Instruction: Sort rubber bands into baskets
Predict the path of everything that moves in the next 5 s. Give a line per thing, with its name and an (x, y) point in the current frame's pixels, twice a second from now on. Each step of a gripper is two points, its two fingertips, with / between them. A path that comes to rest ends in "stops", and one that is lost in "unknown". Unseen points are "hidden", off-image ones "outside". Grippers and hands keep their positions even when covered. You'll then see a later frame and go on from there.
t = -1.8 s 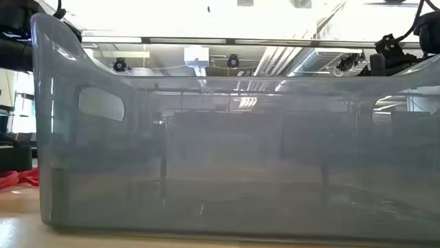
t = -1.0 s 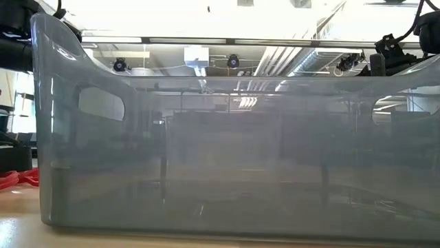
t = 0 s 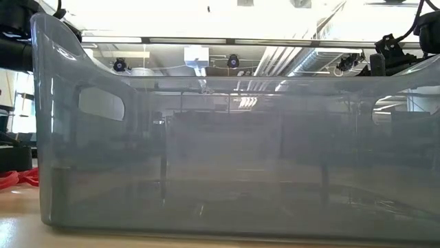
robot's left gripper: (120, 70)/(120, 70) (120, 70)/(120, 70) (120, 70)/(120, 70) (120, 69)/(120, 69) (119, 69)/(119, 69) (120, 82)/(120, 82) (120, 95)/(120, 95) (119, 101)/(119, 101) (122, 97)/(122, 96) (127, 82)/(127, 82) (131, 104)/(132, 103)

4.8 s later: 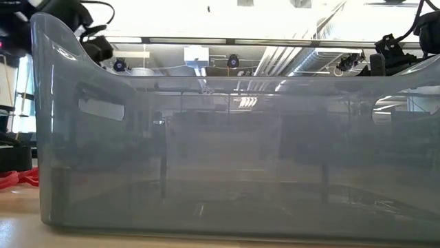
robot's left gripper: (128, 94)/(128, 94) (132, 121)/(134, 121) (128, 142)/(133, 144) (126, 149)/(129, 152) (154, 131)/(154, 131) (197, 76)/(197, 76) (221, 79)/(221, 79) (227, 106)/(227, 106) (224, 118)/(225, 118) (227, 107)/(228, 107) (210, 90)/(210, 90)

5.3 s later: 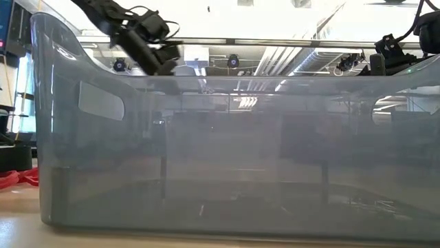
robot's left gripper: (178, 92)/(178, 92) (136, 111)/(136, 111) (125, 132)/(127, 133) (123, 141)/(125, 142) (124, 142)/(127, 143) (125, 143)/(125, 143) (137, 125)/(137, 125) (165, 92)/(165, 92) (186, 67)/(186, 67) (212, 82)/(212, 82) (222, 105)/(222, 105)

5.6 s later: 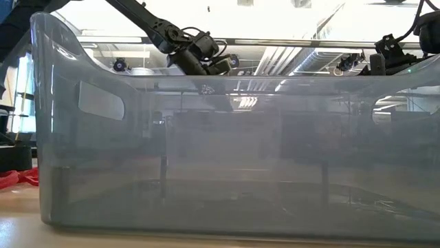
robot's left gripper: (230, 104)/(232, 103) (244, 76)/(246, 75) (226, 54)/(227, 53) (215, 47)/(215, 44) stops
robot's right gripper: (334, 87)/(334, 87) (334, 87)/(334, 87) (334, 87)/(334, 87) (333, 80)/(333, 80) (332, 77)/(332, 77) (337, 81)/(335, 87) (348, 88)/(346, 92) (411, 119)/(408, 121) outside outside (390, 117)/(390, 117)

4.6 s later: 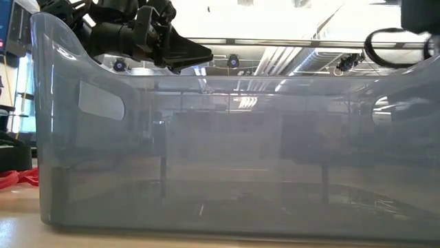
red rubber band: hidden hidden hidden hidden (368, 65) hidden hidden (334, 61) (337, 52) (335, 49) (329, 30)
robot's left gripper: (214, 45)/(213, 42) (214, 45)/(213, 41) (214, 45)/(213, 41) (214, 45)/(213, 41) (214, 48)/(213, 44) (214, 48)/(213, 44) (214, 48)/(213, 44) (214, 47)/(213, 43) (233, 43)/(233, 41) (270, 59)/(270, 59) (296, 58)/(296, 58)
robot's right gripper: outside (372, 104)/(372, 104) (314, 62)/(314, 62) (305, 37)/(305, 37) (376, 57)/(376, 57) (375, 111)/(375, 111) (334, 67)/(334, 67) (332, 28)/(332, 28) (336, 17)/(336, 17) (333, 11)/(333, 11) outside

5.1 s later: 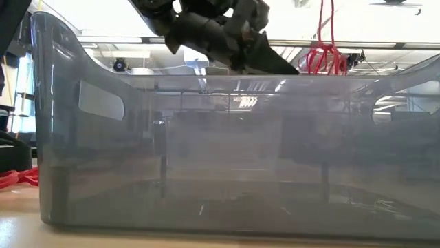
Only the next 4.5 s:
red rubber band: (327, 26) (329, 24) (328, 26) (322, 33) (318, 32) (294, 41) (250, 64) (221, 79) hidden hidden
tangled red rubber bands: (325, 68) (331, 63) (335, 60) hidden hidden hidden hidden hidden hidden hidden
robot's left gripper: (299, 64)/(299, 64) (321, 40)/(321, 40) (328, 18)/(328, 18) (311, 59)/(311, 59) (291, 48)/(291, 48) (245, 26)/(245, 26) (211, 28)/(211, 28) (199, 26)/(199, 26) stops
robot's right gripper: outside outside outside outside outside (292, 7)/(292, 7) (245, 35)/(245, 35) (212, 86)/(212, 86) (216, 125)/(219, 124) (221, 106)/(222, 105)

